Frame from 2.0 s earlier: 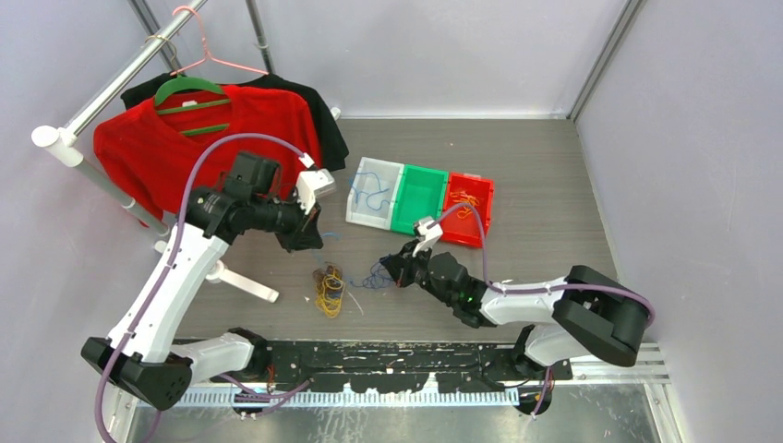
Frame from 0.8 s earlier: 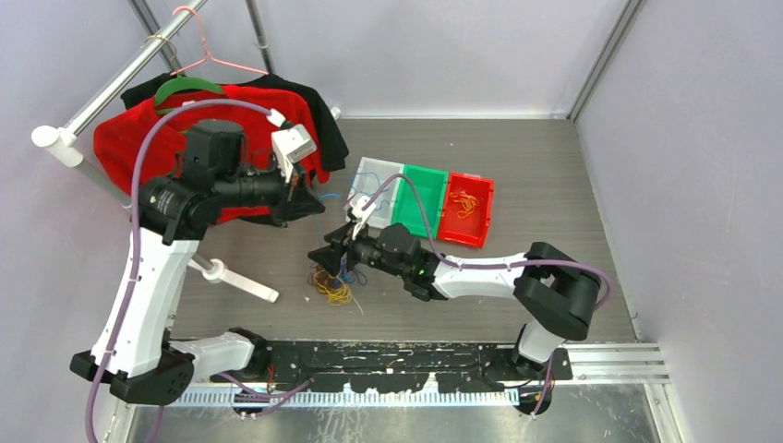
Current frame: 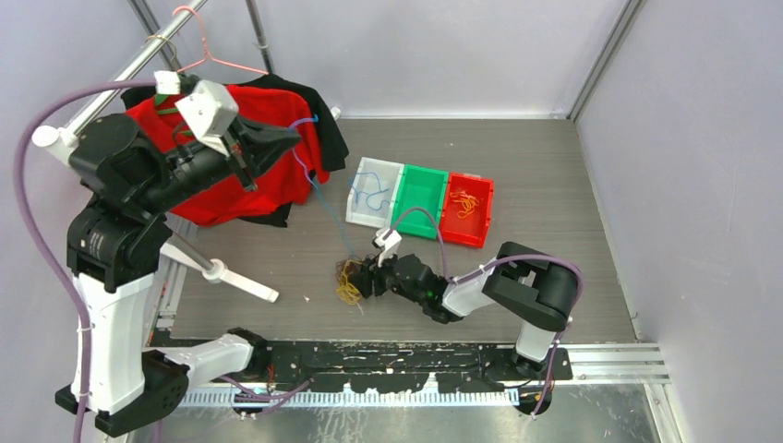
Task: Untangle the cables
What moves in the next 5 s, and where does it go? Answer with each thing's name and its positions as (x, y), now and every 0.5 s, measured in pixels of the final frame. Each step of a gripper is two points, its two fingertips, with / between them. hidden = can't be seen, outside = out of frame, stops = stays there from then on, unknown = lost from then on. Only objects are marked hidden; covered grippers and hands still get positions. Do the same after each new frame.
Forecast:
light blue cable: (323, 204) (273, 151) (229, 143) (246, 153) (310, 156) (346, 161) (356, 147) (365, 132) (368, 168) (373, 184) (374, 192)
dark blue cable: (366, 272) (368, 269) (373, 271) (380, 271) stops
robot's left gripper: (299, 131)/(300, 133) (197, 14)/(199, 15) outside (226, 42)/(228, 43) (289, 63)/(290, 64) (325, 55)/(327, 56) (341, 46)/(343, 47) (349, 15)/(351, 16) (363, 94)/(364, 95) (370, 115)/(370, 116) (374, 154)/(374, 155)
robot's right gripper: (348, 277)/(361, 267) (350, 280)/(365, 269) (358, 287)/(374, 274) (325, 248)/(344, 227) (320, 213)/(337, 201) (354, 184)/(372, 178) (368, 175)/(386, 171) (386, 183)/(403, 181) (403, 191)/(420, 189) (417, 189)/(433, 189) (419, 189)/(435, 189)

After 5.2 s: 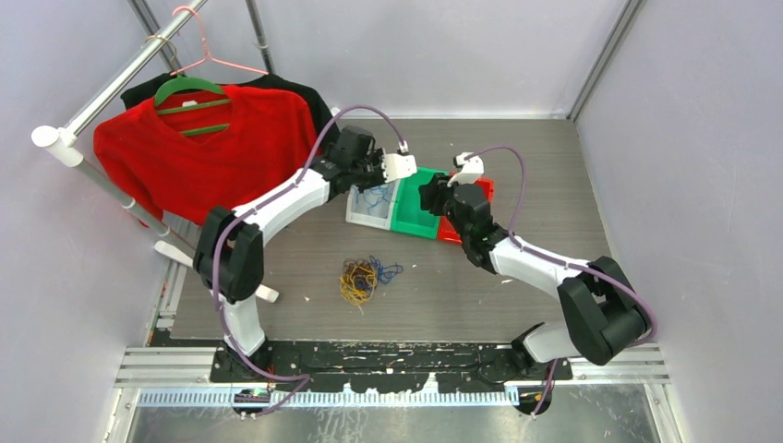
dark blue cable: (384, 270) (384, 270) (384, 270) (384, 270) (382, 274) (395, 258) (411, 239) (400, 228) (385, 217) stops
robot's left gripper: (378, 174)/(379, 175) (374, 186)/(375, 188) (367, 169)/(373, 190) (343, 184)/(354, 211) (335, 235)/(344, 257) (346, 259)/(350, 271) (336, 272)/(336, 273) (329, 234)/(336, 260) (352, 216)/(362, 246) (356, 210)/(357, 211) (347, 200)/(348, 201)
robot's right gripper: (421, 187)/(437, 187) (428, 184)/(443, 184) (419, 195)/(438, 194) (381, 247)/(399, 242) (381, 265)/(389, 263) (398, 247)/(398, 247) (428, 226)/(428, 226) (421, 207)/(421, 207) (392, 201)/(392, 201) (385, 203)/(385, 203) (401, 221)/(405, 221)

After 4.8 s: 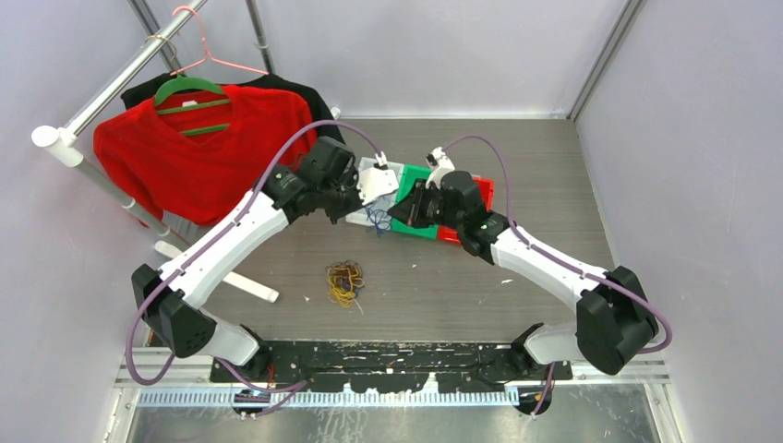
dark blue cable: (378, 219) (381, 211) (379, 200) (371, 190) stops
dark blue cable: (349, 284) (349, 284) (349, 284) (349, 284) (349, 284) (349, 284) (349, 284) (349, 284) (351, 285) (360, 284) (379, 257)
robot's left gripper: (353, 206)/(353, 207) (341, 194)/(341, 196) (338, 171)/(339, 172) (357, 154)/(358, 155) (370, 171)/(371, 171) (376, 176)/(379, 182) (349, 161)/(365, 188) (317, 245)/(328, 266) (329, 255)/(336, 271) (326, 255)/(326, 255) (312, 260)/(312, 261)
robot's right gripper: (390, 212)/(390, 212) (409, 223)/(417, 223) (410, 213)/(433, 212) (414, 190)/(432, 194) (429, 189)/(445, 193) (434, 203)/(451, 207) (400, 225)/(419, 223) (355, 275)/(371, 266) (357, 289)/(368, 282) (378, 271)/(378, 270) (399, 246)/(399, 246)

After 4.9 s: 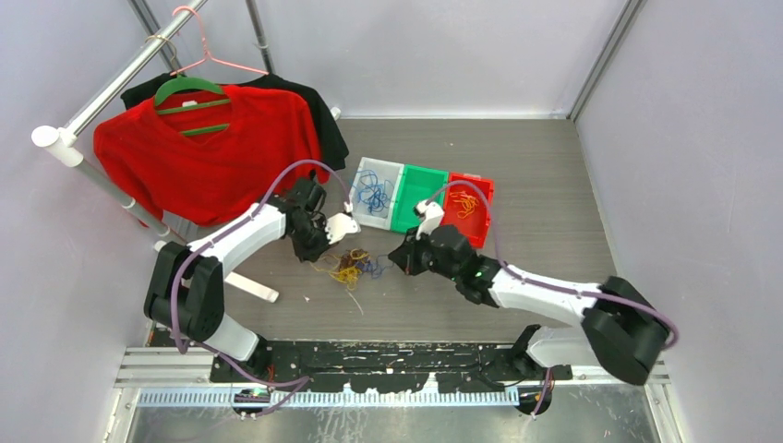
dark blue cable: (371, 267) (417, 211) (393, 219) (370, 219) (369, 216) (374, 216) (358, 235) (359, 238) (358, 239) (364, 224) (373, 193)
long yellow cable: (345, 270) (323, 279) stops
short yellow cable: (349, 274) (326, 283) stops
brown cable: (346, 263) (327, 268) stops
robot's left gripper: (315, 259)/(315, 259) (298, 264)/(298, 265) (313, 216)/(318, 249) (346, 221)/(351, 249) (354, 234)/(354, 235) (337, 219)/(344, 242) (359, 203)/(366, 212) (360, 218)/(364, 224) (356, 221)/(359, 228) (335, 213)/(347, 235) (306, 220)/(322, 241)
robot's right gripper: (391, 254)/(391, 254) (433, 207)/(433, 207) (413, 208)/(413, 208) (376, 209)/(376, 209) (375, 204)/(375, 204) (393, 200)/(393, 200) (366, 219)/(366, 219) (365, 218)/(365, 218) (369, 220)/(369, 220) (371, 195)/(371, 195) (377, 173)/(377, 173)

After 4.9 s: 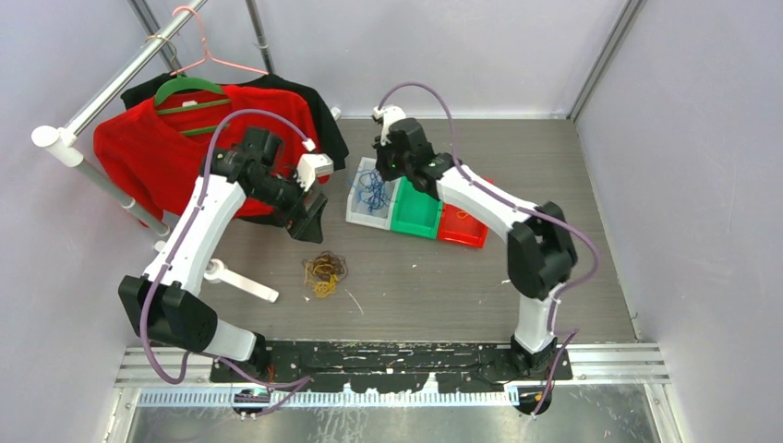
long yellow cable: (323, 279) (323, 279) (323, 279) (321, 277) (319, 277) (336, 277) (336, 263) (328, 254) (319, 246) (316, 242) (317, 233)
short yellow cable: (324, 283) (324, 283) (324, 283) (324, 282) (323, 280) (350, 274) (352, 260) (341, 260) (329, 260) stops
brown cable: (325, 267) (327, 267) (328, 267) (328, 266) (328, 264) (369, 260) (375, 247) (357, 257) (338, 268) (334, 274) (341, 282)
robot's left gripper: (307, 219)/(323, 240) (305, 255)/(316, 275) (305, 260)/(313, 277) (309, 265)/(309, 266) (306, 267)/(306, 268) (295, 271)/(295, 272) (294, 258)/(294, 259) (288, 223)/(288, 224) (295, 212)/(296, 213) (302, 212)/(302, 213) (302, 208)/(303, 209)
robot's right gripper: (377, 167)/(377, 167) (374, 182)/(389, 176) (367, 218)/(383, 210) (334, 262)/(348, 249) (342, 259)/(342, 259) (388, 243)/(389, 243) (392, 222)/(392, 221) (415, 267)/(415, 267) (381, 246)/(408, 228) (317, 240)/(340, 217) (306, 216)/(331, 199)

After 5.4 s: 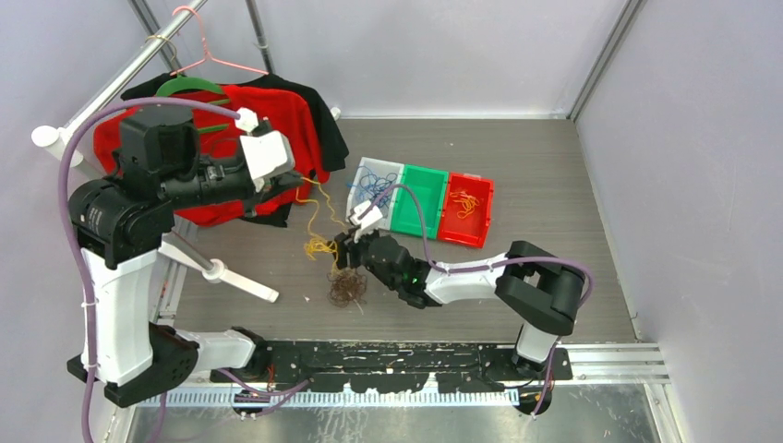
long yellow cable: (318, 226) (313, 181) (312, 162) (314, 156) (308, 141) (305, 140) (319, 189) (334, 221) (372, 187) (445, 191) (465, 210)
short yellow cable: (335, 264) (338, 258) (335, 246) (341, 251) (343, 264) (344, 278) stops
brown cable: (346, 288) (345, 282) (338, 264) (339, 262) (344, 257) (348, 254) stops
robot's left gripper: (305, 178)/(306, 179) (289, 98)/(291, 99) (289, 92)/(290, 94) (301, 110)/(302, 112) (278, 83)/(279, 84) (270, 84)/(272, 85) (316, 169)/(316, 171) (325, 196)/(325, 197) (328, 193)/(337, 223) (317, 189)/(332, 231) (314, 191)/(329, 234)
robot's right gripper: (328, 242)/(347, 230) (360, 264)/(378, 255) (339, 220)/(366, 201) (296, 191)/(317, 169) (330, 254)/(337, 248) (334, 264)/(356, 245) (341, 237)/(361, 204) (330, 224)/(345, 202) (367, 176)/(367, 176) (462, 188)/(462, 188) (489, 200)/(489, 200)

